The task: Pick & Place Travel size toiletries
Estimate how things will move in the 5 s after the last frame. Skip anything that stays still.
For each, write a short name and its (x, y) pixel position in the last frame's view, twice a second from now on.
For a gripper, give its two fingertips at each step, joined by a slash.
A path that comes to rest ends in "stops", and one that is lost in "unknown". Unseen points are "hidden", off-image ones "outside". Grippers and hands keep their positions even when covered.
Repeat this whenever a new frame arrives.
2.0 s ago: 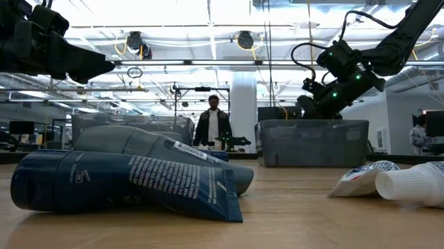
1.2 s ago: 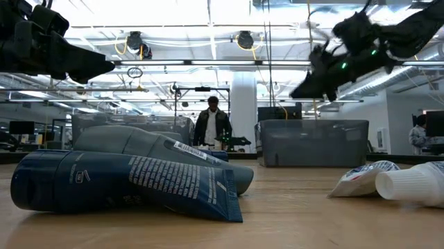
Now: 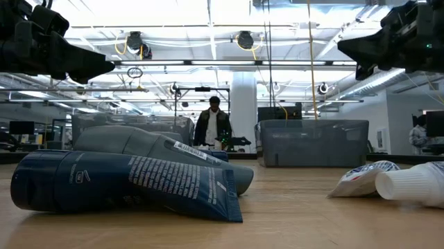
grey translucent plastic bin: (132, 140) (132, 140) (132, 140) (132, 140) (132, 140) (132, 140) (132, 140) (132, 140) (131, 139) (126, 133) (119, 129)
robot's left gripper: (116, 66)/(107, 59) (116, 66)/(107, 59) (116, 66)/(107, 57) (116, 68)/(107, 51) (117, 56)/(107, 36) (171, 24)/outside (207, 93)/(205, 70) (183, 141)/(189, 132) (174, 147)/(181, 143) (176, 148)/(185, 147) (169, 169)/(177, 171)
robot's right gripper: (342, 50)/(342, 50) (347, 52)/(347, 52) (365, 43)/(365, 43) (351, 65)/(351, 65) stops

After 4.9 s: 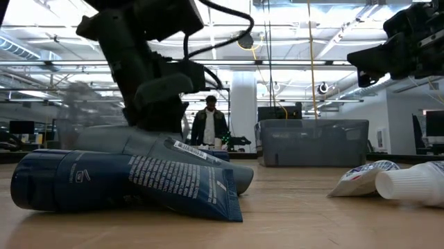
round black item in clear wrapper: hidden hidden hidden (212, 149) (185, 124) (97, 127) (58, 122) (98, 103) (169, 79) (235, 54) (264, 48)
grey translucent plastic bin: (122, 129) (108, 131) (105, 132) (113, 136) (114, 136) (109, 137) (107, 138) stops
robot's left gripper: (170, 167)/(177, 170) (169, 168)/(176, 170) (172, 169)/(173, 170) (203, 143)/(203, 143) (188, 120)/(188, 120) (92, 129)/(92, 129) (50, 114)/(50, 114) (95, 104)/(95, 104) (175, 69)/(175, 69) (247, 48)/(247, 48) (258, 47)/(258, 47)
robot's right gripper: (352, 65)/(351, 66) (352, 65)/(351, 65) (352, 65)/(351, 65) (352, 65)/(351, 65) (352, 65)/(351, 65) (352, 65)/(351, 65) (352, 65)/(351, 65) (352, 65)/(351, 65) (352, 65)/(351, 65) (352, 65)/(351, 65) (350, 49)/(350, 49)

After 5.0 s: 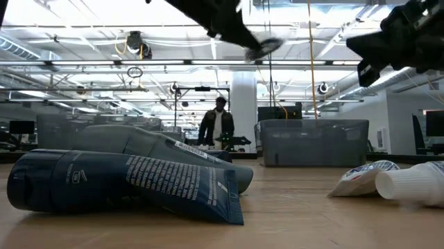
round black item in clear wrapper: (264, 48) (238, 60) (247, 64) (248, 64) (248, 63) (249, 63) (248, 65) (255, 71) (281, 80) (303, 93) (298, 104)
robot's left gripper: (258, 47)/(258, 47) (235, 58)/(235, 58) (244, 61)/(244, 61) (245, 62)/(245, 62) (245, 62)/(245, 62) (245, 62)/(245, 62) (253, 61)/(257, 63) (230, 15)/(233, 2) (185, 35)/(186, 20) (155, 60)/(158, 45) (155, 60)/(158, 45)
robot's right gripper: (350, 49)/(350, 49) (339, 55)/(339, 55) (315, 61)/(315, 73) (274, 57)/(276, 72) (251, 54)/(253, 69) (252, 65)/(253, 67) (253, 68)/(253, 69) (257, 81)/(257, 82) (289, 84)/(289, 84) (309, 101)/(310, 101) (302, 108)/(303, 109)

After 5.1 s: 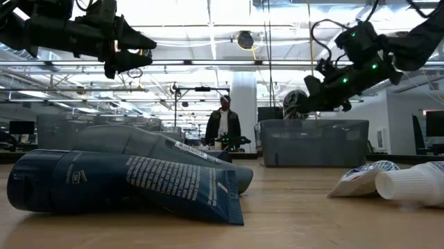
round black item in clear wrapper: (297, 106) (292, 117) (292, 124) hidden hidden hidden hidden hidden hidden hidden hidden
robot's right gripper: (300, 112)/(301, 112) (293, 121)/(295, 122) (292, 119)/(297, 121) (290, 119)/(298, 121) (287, 114)/(296, 118) (281, 109)/(289, 115) (283, 44)/(279, 56) outside/(313, 18) outside/(410, 98) outside/(430, 166) outside/(413, 169)

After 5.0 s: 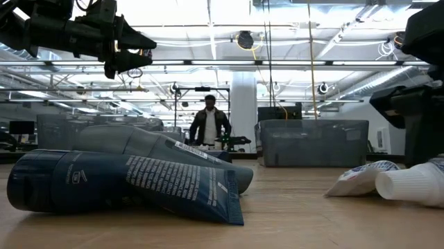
white and pink toiletry packet: hidden (408, 174) (407, 171) (404, 155) (408, 121) (413, 115) (389, 80) (349, 66) (323, 75) (315, 84) (314, 92)
small white toothpaste tube: (366, 180) (325, 175) stops
robot's right gripper: outside/(413, 169) (433, 186)/(411, 183) (430, 181)/(409, 179) (428, 170)/(408, 169) (425, 119)/(408, 122) (431, 115)/(416, 120) (399, 73)/(388, 80) (341, 63)/(337, 67) (317, 78)/(316, 81) (311, 87)/(311, 88) (309, 98)/(309, 99)

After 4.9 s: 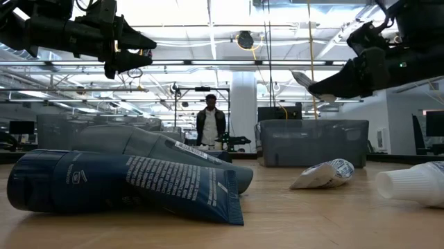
white and pink toiletry packet: (314, 86) (316, 114) (316, 117) (316, 118) (318, 146) stops
robot's right gripper: (310, 90)/(310, 92) (313, 116)/(313, 116) (315, 121)/(316, 121) (315, 121)/(316, 121) (315, 121)/(316, 121) (307, 108)/(308, 109) (308, 73)/(304, 80) (335, 46)/(322, 58) outside/(360, 21) outside outside/(398, 104)

